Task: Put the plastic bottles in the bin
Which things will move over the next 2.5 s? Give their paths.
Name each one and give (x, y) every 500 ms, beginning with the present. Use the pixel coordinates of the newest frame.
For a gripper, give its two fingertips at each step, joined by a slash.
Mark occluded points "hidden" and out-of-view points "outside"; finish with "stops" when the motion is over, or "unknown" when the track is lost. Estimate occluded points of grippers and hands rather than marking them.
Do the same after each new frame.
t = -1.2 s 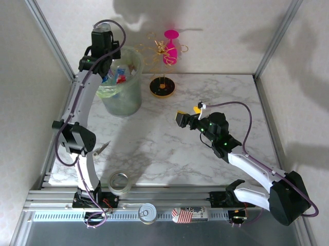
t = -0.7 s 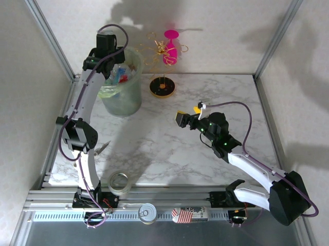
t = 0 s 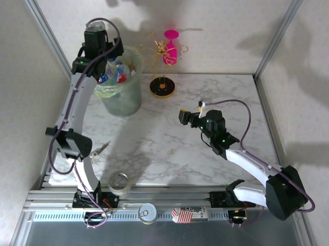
robot's left gripper: (95, 45)/(117, 42) (88, 77)/(108, 71) (93, 112)/(111, 106) (93, 119)/(111, 114) (93, 123)/(111, 119) (92, 120)/(110, 116)
robot's right gripper: (182, 110)/(199, 108) (206, 104)/(224, 106) (214, 105)/(232, 106) (215, 102)/(232, 103) (219, 113)/(236, 115) (222, 119)/(240, 122)

